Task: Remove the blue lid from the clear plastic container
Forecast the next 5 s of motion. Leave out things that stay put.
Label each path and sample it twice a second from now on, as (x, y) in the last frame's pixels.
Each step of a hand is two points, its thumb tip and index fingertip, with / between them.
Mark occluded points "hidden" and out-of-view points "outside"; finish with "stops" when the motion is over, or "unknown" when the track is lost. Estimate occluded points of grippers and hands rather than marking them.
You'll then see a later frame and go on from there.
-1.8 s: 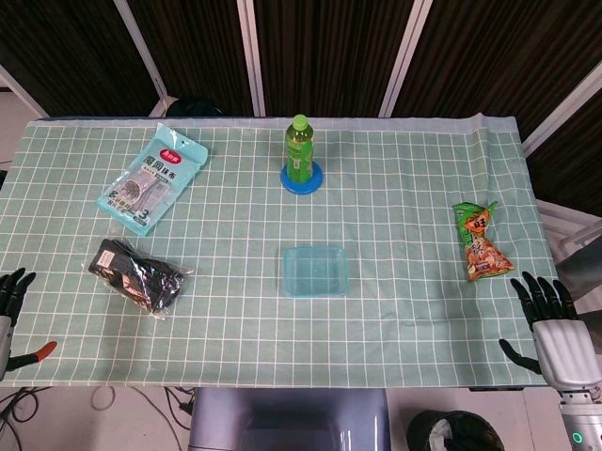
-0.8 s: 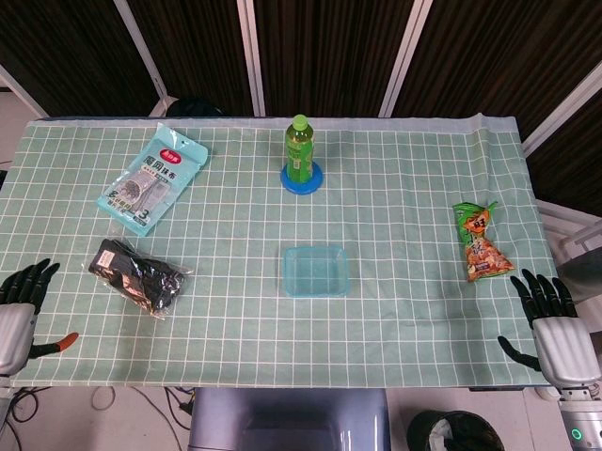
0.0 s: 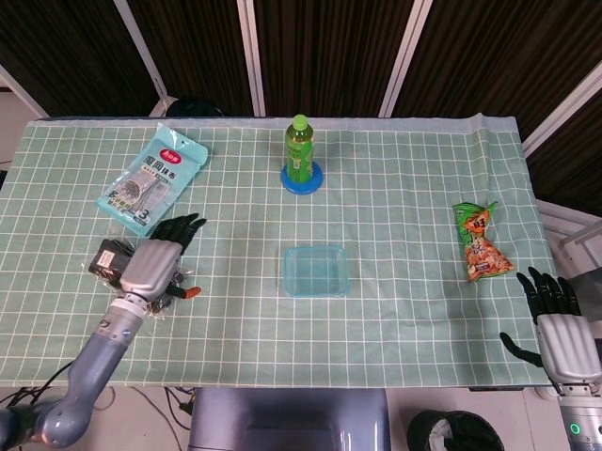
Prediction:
blue plastic lid: (315, 272) (315, 272) (315, 272) (317, 271) (320, 274) (318, 278) (318, 285) (325, 291) (328, 295) stops
clear plastic container: (315, 272) (315, 272) (315, 272) (317, 272) (320, 275) (318, 279) (318, 285) (325, 292) (328, 296) stops
left robot hand: (199, 289)/(206, 220) (270, 297)/(282, 231) (290, 300)/(302, 236) (310, 301)/(321, 241) (312, 301)/(330, 246) (304, 303)/(332, 253) (301, 307)/(334, 259) (308, 312)/(341, 265) (311, 316)/(345, 269) stops
right robot hand: (500, 334)/(517, 273) (500, 333)/(519, 273) (500, 334)/(519, 274) (499, 335)/(518, 275) (494, 335)/(511, 275) (462, 335)/(473, 275) (394, 337)/(397, 278) (347, 336)/(348, 278) (338, 332)/(342, 273) stops

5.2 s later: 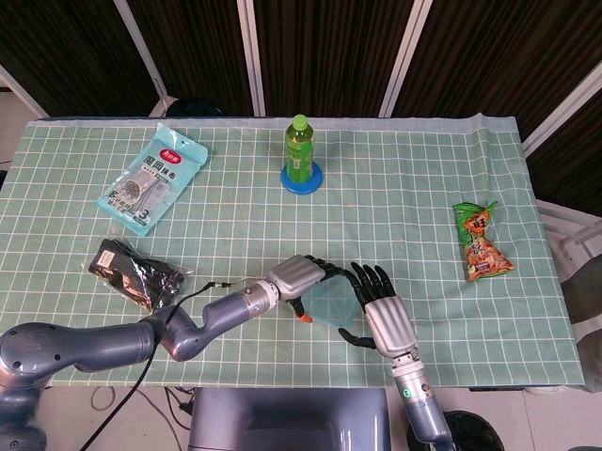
blue plastic lid: (328, 299) (327, 297) (327, 294) (323, 292) (321, 293) (325, 298) (330, 294) (336, 288) (344, 281) (361, 264) (389, 264)
clear plastic container: (328, 299) (326, 297) (326, 295) (322, 292) (321, 294) (323, 299) (321, 297) (313, 299) (303, 299) (292, 304) (292, 304)
left robot hand: (311, 320)/(346, 272) (310, 318)/(344, 270) (310, 317)/(344, 269) (306, 314)/(339, 267) (303, 315)/(338, 268) (306, 322)/(342, 274) (306, 317)/(345, 266) (297, 311)/(336, 259) (277, 298)/(313, 243) (247, 286)/(278, 225) (203, 288)/(222, 221)
right robot hand: (340, 330)/(344, 271) (337, 326)/(344, 268) (337, 324)/(344, 265) (332, 320)/(341, 259) (329, 320)/(337, 260) (334, 308)/(338, 259) (339, 302)/(341, 288) (342, 301)/(346, 293) (347, 295)/(356, 281) (369, 272)/(380, 254) (415, 267)/(432, 226)

